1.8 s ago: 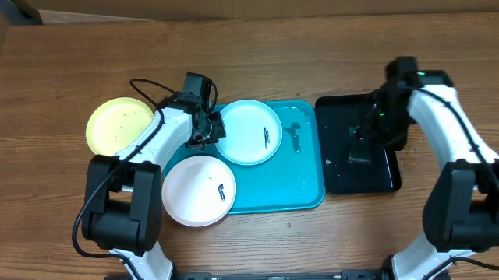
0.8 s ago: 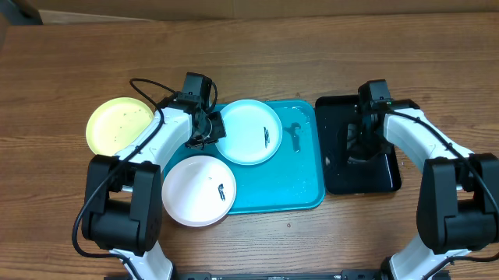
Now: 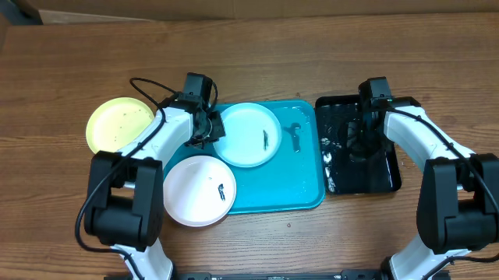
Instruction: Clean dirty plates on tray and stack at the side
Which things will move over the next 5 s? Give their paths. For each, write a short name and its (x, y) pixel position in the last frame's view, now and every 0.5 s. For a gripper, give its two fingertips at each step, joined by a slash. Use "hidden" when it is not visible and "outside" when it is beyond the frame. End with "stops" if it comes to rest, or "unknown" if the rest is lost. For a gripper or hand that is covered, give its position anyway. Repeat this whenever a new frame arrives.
light blue plate: (247, 135) (247, 133) (247, 135) (249, 135) (252, 135) (255, 135) (258, 137) stops
green sponge: (358, 145) (359, 142) (358, 139) (358, 137) (360, 137) (361, 136) (357, 143) (336, 100) (278, 120) (271, 139) (273, 143)
robot's left gripper: (211, 136)/(214, 135) (213, 137)/(216, 137) (212, 138)/(217, 137) (215, 139)/(215, 139) (216, 138)/(216, 138) (221, 139)/(221, 139) (223, 142)/(226, 141) stops
robot's right gripper: (359, 148)/(359, 148) (358, 141)/(359, 141) (356, 143)/(357, 143) (357, 143)/(358, 143) (359, 145)/(360, 145) (361, 140)/(362, 140) (356, 147)/(356, 147) (335, 105)/(335, 105) (268, 127)/(269, 127) (274, 138)/(278, 136) (270, 140)/(284, 133)

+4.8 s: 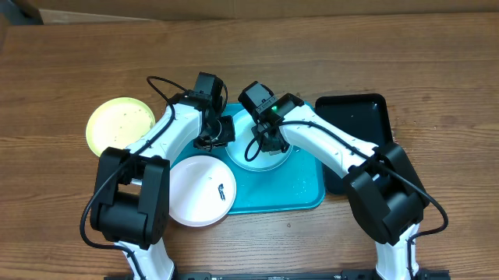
light blue plate: (260, 138) (260, 138) (260, 139) (259, 140) (260, 139) (260, 139) (260, 139) (260, 139) (262, 126) (265, 108) (295, 106)
green sponge: (273, 142) (274, 144) (275, 142) (259, 147) (260, 118) (334, 127) (352, 138) stops
robot's left gripper: (225, 142)/(225, 142) (225, 142)/(225, 142) (226, 142)/(226, 142) (224, 142)/(225, 142) (225, 142)/(225, 142) (225, 141)/(225, 141) (224, 141)/(227, 140) (222, 142)/(228, 141) (227, 142)/(228, 142) (225, 112)/(225, 112) (275, 96)/(275, 96)
robot's right gripper: (271, 140)/(283, 134) (278, 141)/(279, 141) (282, 142)/(282, 142) (258, 151)/(259, 151) (268, 122)/(268, 122) (344, 128)/(344, 128) (345, 143)/(365, 142) (371, 104)/(397, 109) (421, 106)/(457, 124) stops

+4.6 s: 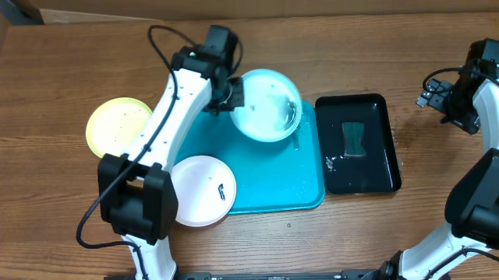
light blue plate: (266, 105) (303, 107) (337, 108) (335, 103) (374, 122) (371, 116) (373, 114) (373, 114) (349, 116) (239, 115) (130, 114)
robot's left gripper: (232, 104)/(232, 104) (284, 98)/(284, 98) (299, 95)/(300, 95) (301, 92)/(301, 92) (340, 113)/(340, 113) (347, 106)/(348, 106) (350, 103)/(350, 103) (352, 101)/(352, 101) (333, 107)/(333, 107) (211, 88)/(211, 88) (86, 128)/(86, 128)

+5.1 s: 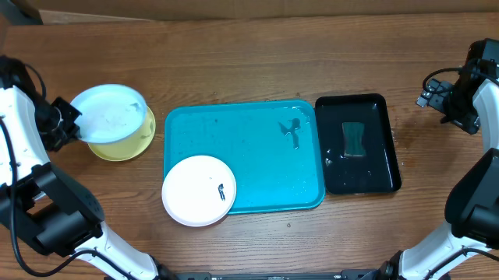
light blue plate: (108, 114) (115, 121) (122, 128) stops
pinkish white plate: (199, 191) (199, 191) (199, 191) (199, 191) (199, 191) (199, 191) (204, 188) (232, 173) (232, 173) (232, 173) (235, 164)
robot's left gripper: (80, 137)/(80, 137) (89, 145)/(92, 141) (115, 163)/(131, 146) (156, 163)/(175, 154) (159, 188)/(174, 182) (158, 191)/(172, 185) (168, 197)/(174, 194) (206, 173)/(216, 169) (196, 157)/(205, 155) (195, 163)/(202, 162) (204, 164)/(204, 164)

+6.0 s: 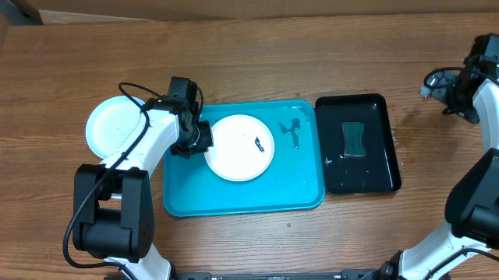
green sponge: (353, 139) (353, 139) (353, 139) (353, 140) (353, 140) (353, 141) (354, 134) (356, 136) (356, 136) (358, 143) (357, 130)
robot's left gripper: (200, 149)/(205, 148) (202, 150)/(208, 148) (202, 149)/(209, 148) (202, 149)/(209, 148) (202, 150)/(209, 148) (201, 149)/(209, 148) (202, 149)/(209, 148) (206, 150)/(211, 149) (209, 153)/(210, 153) (207, 154)/(212, 153) (206, 156)/(212, 155)
robot's right gripper: (427, 92)/(462, 111) (393, 94)/(418, 115) (362, 126)/(382, 133) (347, 133)/(370, 132) (346, 142)/(365, 142) (349, 144)/(358, 144) (356, 136)/(357, 136) (357, 139)/(358, 139) (357, 139)/(358, 139) (358, 147)/(358, 147) (355, 129)/(356, 129)

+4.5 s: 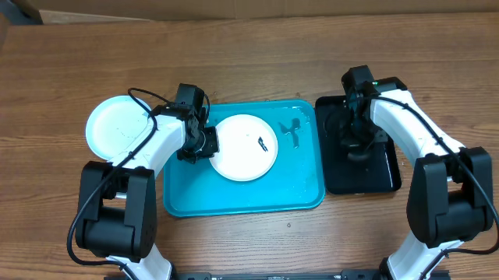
green sponge: (358, 143) (357, 130) (353, 137) (299, 111) (258, 139) (267, 144) (266, 146) (266, 146) (264, 146) (254, 148) (246, 150)
robot's right gripper: (358, 147)/(358, 147) (355, 129)/(356, 129) (353, 138)/(353, 138) (287, 116)/(287, 116) (266, 145)/(266, 145) (271, 142)/(271, 142) (268, 150)/(271, 148) (267, 151)/(273, 148) (271, 147)/(272, 147) (270, 148)/(270, 148) (242, 156)/(242, 156)

